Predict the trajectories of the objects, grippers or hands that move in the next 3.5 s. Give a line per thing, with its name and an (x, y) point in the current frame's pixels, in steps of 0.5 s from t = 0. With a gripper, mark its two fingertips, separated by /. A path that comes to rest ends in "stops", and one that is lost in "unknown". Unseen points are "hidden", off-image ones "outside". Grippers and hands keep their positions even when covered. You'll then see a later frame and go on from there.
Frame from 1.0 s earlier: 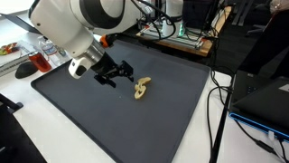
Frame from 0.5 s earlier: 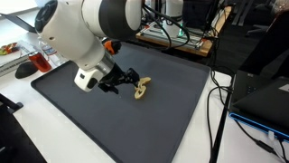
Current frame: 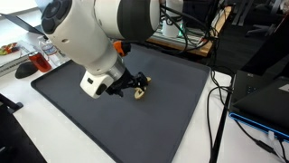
gripper: (123, 94)/(142, 89) (130, 93)/(151, 92) (136, 90)/(157, 95) (141, 87)/(159, 98) (145, 81)/(162, 96) (146, 73)/(163, 87) (143, 65)/(161, 77) (132, 61)/(151, 67)

